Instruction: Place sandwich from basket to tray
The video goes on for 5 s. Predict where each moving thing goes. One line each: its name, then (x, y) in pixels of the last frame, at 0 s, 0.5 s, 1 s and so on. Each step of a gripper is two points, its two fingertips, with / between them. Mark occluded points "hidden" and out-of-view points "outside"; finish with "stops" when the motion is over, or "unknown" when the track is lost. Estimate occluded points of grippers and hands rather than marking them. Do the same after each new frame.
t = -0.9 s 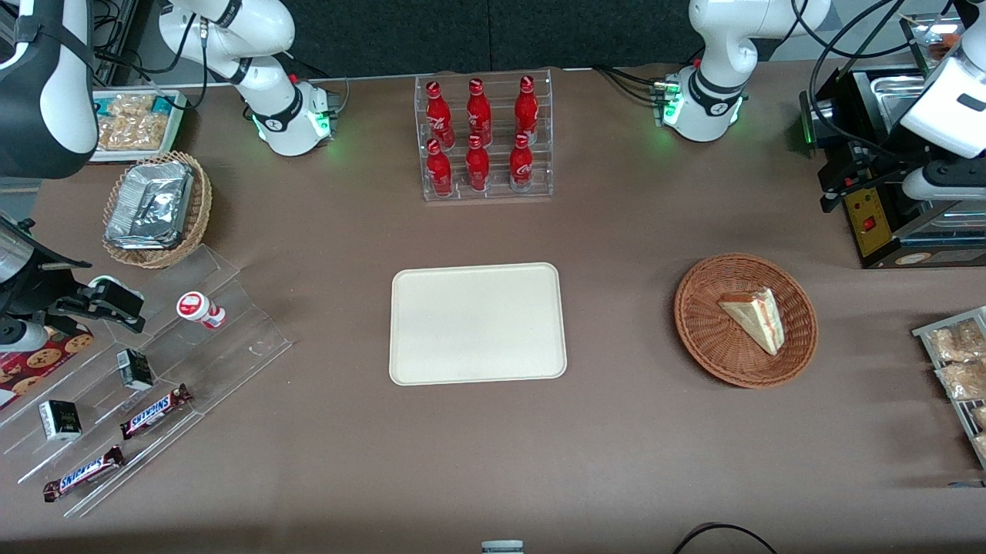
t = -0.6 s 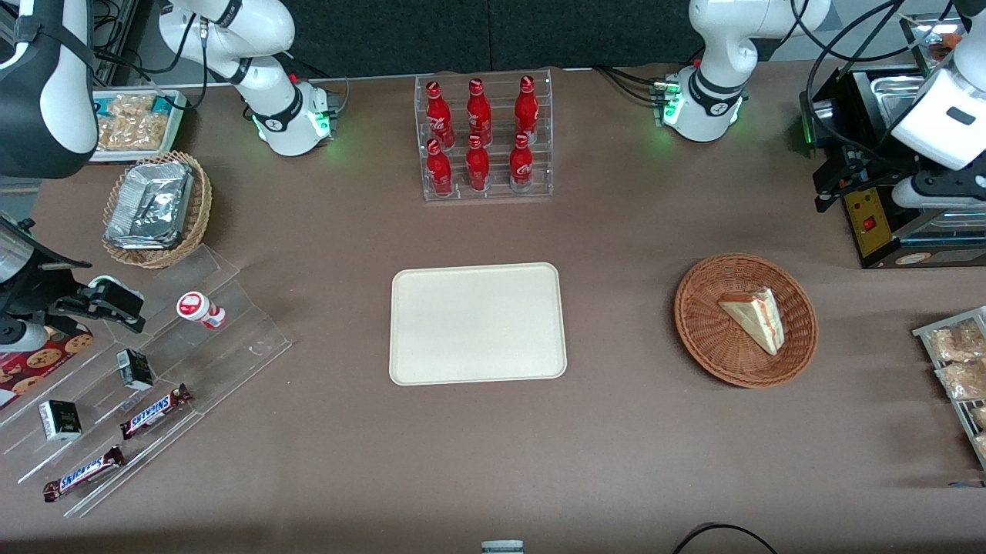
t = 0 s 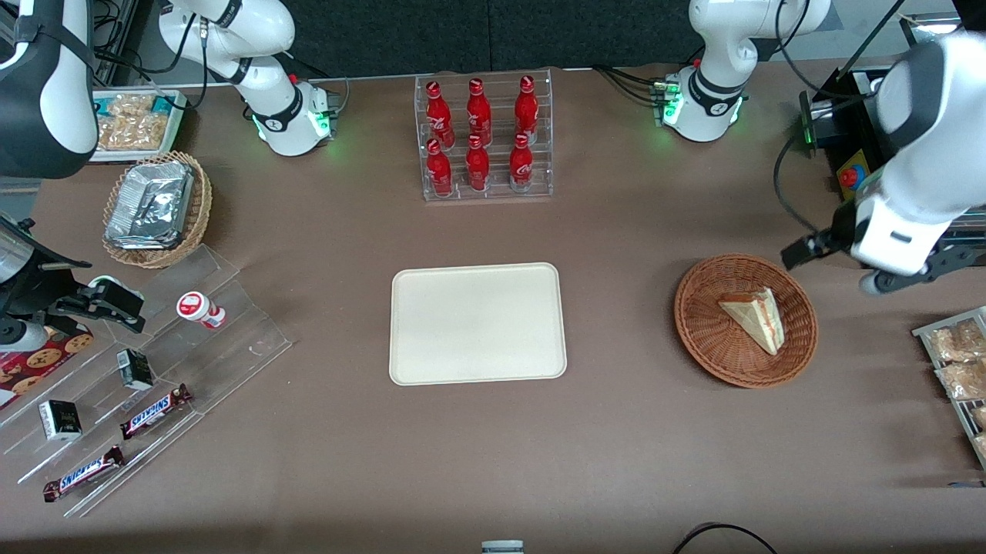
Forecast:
wrapped triangular sandwich: (755, 319) (755, 319) (755, 319) (755, 319) (738, 313) (612, 295) (501, 301) (472, 315) (474, 322) (475, 328) (476, 332)
gripper: (789, 265)/(839, 246) (766, 302)/(799, 277) (747, 317)/(776, 291) (745, 318)/(762, 303) (741, 300)/(754, 292) (590, 264)/(600, 261) (482, 269)/(492, 269) (474, 299)/(482, 299) (475, 312)/(483, 312) (464, 315)/(503, 309) (604, 257)/(661, 256)

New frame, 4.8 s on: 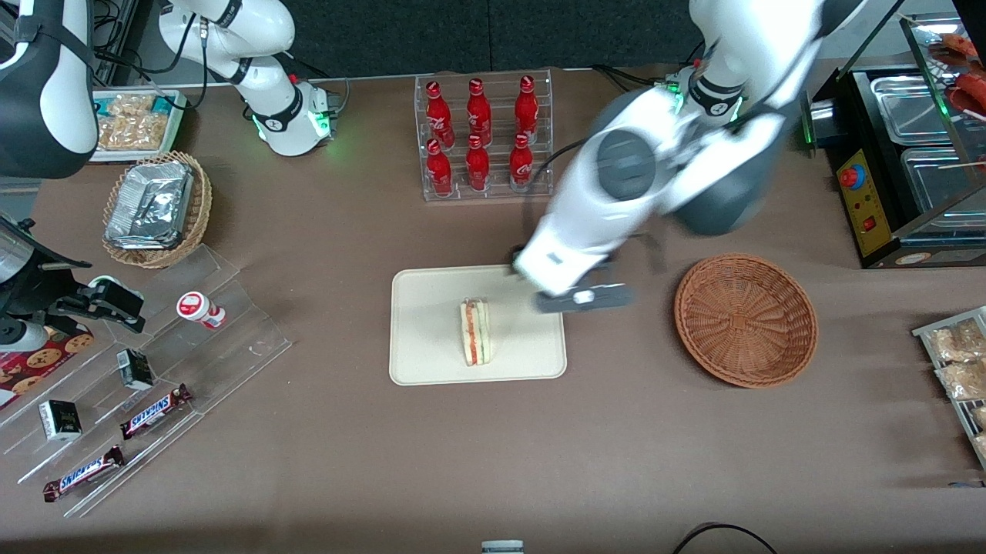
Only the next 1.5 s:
gripper: (520, 277)/(574, 273) (715, 240)/(772, 242) (807, 181)/(868, 181) (835, 179)/(902, 177)

